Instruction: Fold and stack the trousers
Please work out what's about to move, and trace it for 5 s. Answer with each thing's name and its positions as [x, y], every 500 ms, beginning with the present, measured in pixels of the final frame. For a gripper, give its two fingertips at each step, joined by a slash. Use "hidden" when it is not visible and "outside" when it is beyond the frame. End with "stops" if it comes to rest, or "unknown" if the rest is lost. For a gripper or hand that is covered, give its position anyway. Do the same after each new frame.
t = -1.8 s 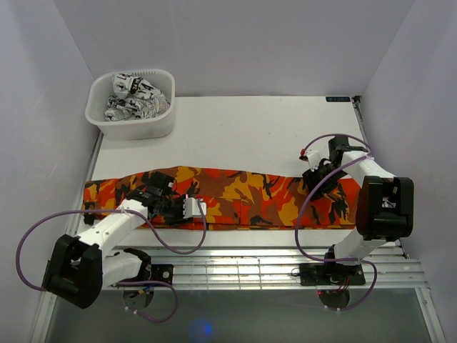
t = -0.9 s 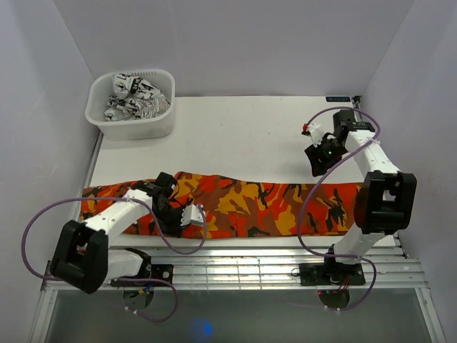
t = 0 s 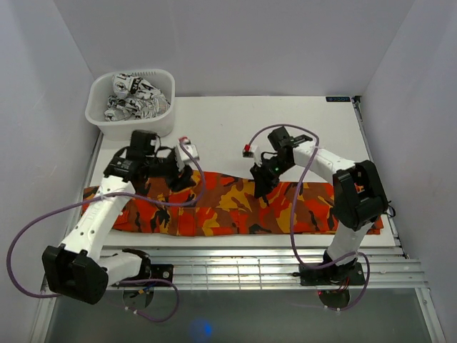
orange camouflage trousers: [228, 206] [228, 205] [228, 206] [228, 205] [228, 204] [228, 201] [229, 197] [231, 189] stops
robot's left gripper: [191, 171]/[196, 184] [180, 156]/[189, 158] [182, 176]/[184, 176] [183, 159]/[183, 159] [174, 141]/[184, 148] [149, 173]/[159, 177] [138, 184]/[148, 184] [132, 182]/[143, 180] [135, 179]/[146, 177] [138, 179]/[148, 178] [139, 180]/[149, 179]
robot's right gripper: [255, 196]/[257, 192] [216, 205]/[217, 201] [207, 213]/[207, 210] [207, 213]/[207, 212] [215, 214]/[216, 203] [281, 202]/[288, 192] [295, 198]/[303, 194] [341, 170]/[356, 167] [352, 196]/[369, 196] [357, 196]/[376, 195] [361, 198]/[376, 198]

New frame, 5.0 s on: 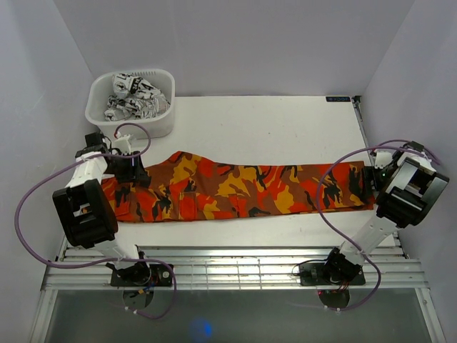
orange camouflage trousers: [231, 189] [228, 189] [230, 189] [227, 190] [212, 190] [202, 189] [197, 190] stops
robot's left gripper: [139, 180]/[149, 179] [139, 180]/[150, 179] [137, 175]/[148, 175] [136, 174]/[148, 174] [134, 176]/[151, 175] [135, 181]/[152, 179] [138, 187]/[155, 184] [139, 190]/[156, 187] [140, 184]/[156, 183] [165, 178]/[178, 180] [164, 179]/[178, 181]
robot's right gripper: [361, 198]/[378, 198] [352, 197]/[352, 197] [373, 188]/[373, 188] [373, 193]/[373, 193] [308, 169]/[308, 169] [250, 184]/[251, 183] [223, 194]/[223, 194] [212, 196]/[213, 195] [209, 192]/[219, 185] [270, 182]/[280, 175] [270, 183]/[281, 178]

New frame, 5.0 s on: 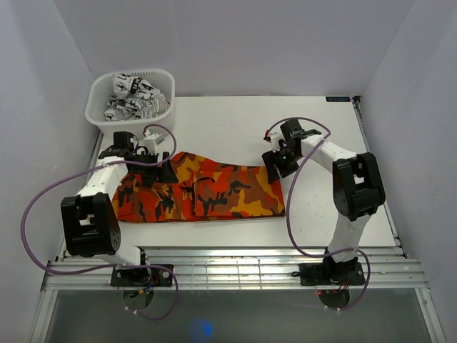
orange camouflage trousers: [196, 190] [202, 189] [208, 189] [208, 189] [223, 190] [233, 190] [234, 190] [239, 187] [235, 185] [228, 186] [224, 187]
robot's left gripper: [164, 179]/[178, 181] [165, 190]/[172, 190] [167, 186]/[176, 185] [188, 177]/[198, 178] [178, 176]/[191, 176] [134, 183]/[148, 177] [125, 193]/[139, 187] [142, 196]/[152, 192] [160, 199]/[163, 197] [164, 197]/[164, 197] [165, 195]/[165, 195]
robot's right gripper: [270, 182]/[282, 177] [287, 179]/[288, 179] [287, 185]/[297, 189] [289, 199]/[295, 202] [314, 198]/[314, 199] [317, 195]/[326, 197] [327, 193]/[327, 193] [329, 160]/[329, 160] [278, 156]/[278, 156] [230, 171]/[230, 171] [201, 184]/[201, 184]

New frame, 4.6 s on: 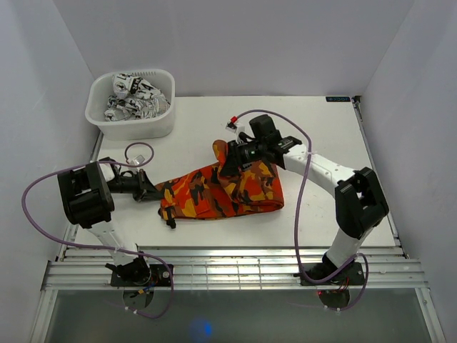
orange camouflage trousers: [226, 186] [223, 187] [219, 187] [215, 187] [215, 187] [215, 187] [215, 187] [215, 187] [212, 187] [208, 188] [208, 187]
robot's left gripper: [164, 196]/[164, 196] [165, 195]/[165, 195] [166, 194]/[166, 194] [166, 194]/[166, 194] [152, 185]/[155, 182] [162, 160]/[167, 161] [166, 175]/[176, 173] [169, 180]/[178, 178] [176, 175]/[176, 175] [166, 194]/[166, 194] [166, 186]/[166, 186]
robot's right gripper: [220, 174]/[220, 174] [197, 186]/[197, 186] [182, 187]/[182, 187] [179, 193]/[179, 193] [170, 186]/[182, 182] [228, 156]/[233, 151] [252, 171]/[265, 165] [253, 170]/[266, 171] [249, 172]/[260, 175] [251, 173]/[263, 175] [254, 165]/[260, 164]

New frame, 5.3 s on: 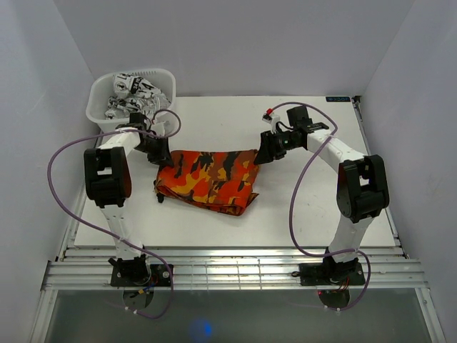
orange camouflage trousers: [208, 180] [206, 182] [204, 184] [203, 184] [198, 184] [196, 184] [199, 185] [202, 187] stops
robot's left gripper: [172, 166]/[173, 166] [164, 166]/[173, 165] [160, 176]/[170, 174] [164, 169]/[164, 169] [156, 182]/[157, 182] [135, 166]/[149, 165] [161, 202]/[163, 200] [160, 200]/[163, 197] [154, 163]/[161, 162] [152, 173]/[161, 169] [130, 151]/[148, 148]
robot's right gripper: [254, 163]/[259, 161] [243, 181]/[245, 179] [239, 187]/[242, 184] [238, 188]/[244, 181] [235, 193]/[239, 188] [228, 180]/[231, 175] [226, 208]/[228, 207] [228, 209]/[231, 206] [224, 168]/[231, 162] [232, 176]/[241, 170] [203, 205]/[211, 189]

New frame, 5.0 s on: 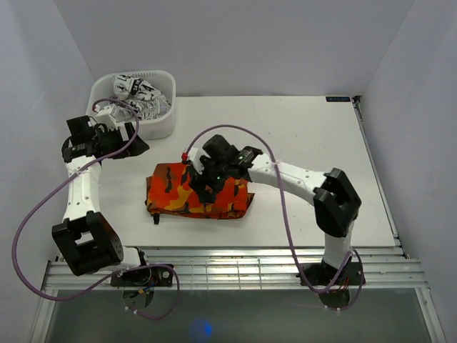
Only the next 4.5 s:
orange camouflage trousers: [201, 188] [240, 180] [257, 177] [268, 173] [273, 167] [273, 163] [283, 152] [308, 130] [319, 121] [319, 121]
robot's left gripper: [130, 149]/[148, 147] [130, 155]/[149, 152] [131, 156]/[149, 153] [132, 156]/[149, 154] [132, 156]/[150, 154] [133, 159]/[150, 156] [133, 162]/[151, 159] [133, 165]/[151, 162] [132, 165]/[150, 163] [128, 141]/[146, 142]
robot's right gripper: [201, 200]/[208, 183] [251, 198]/[261, 184] [271, 178]/[286, 164] [285, 200]/[294, 186] [289, 162]/[301, 147] [264, 176]/[283, 171] [279, 162]/[296, 162] [310, 141]/[325, 139] [315, 136]/[332, 131] [324, 122]/[346, 114]

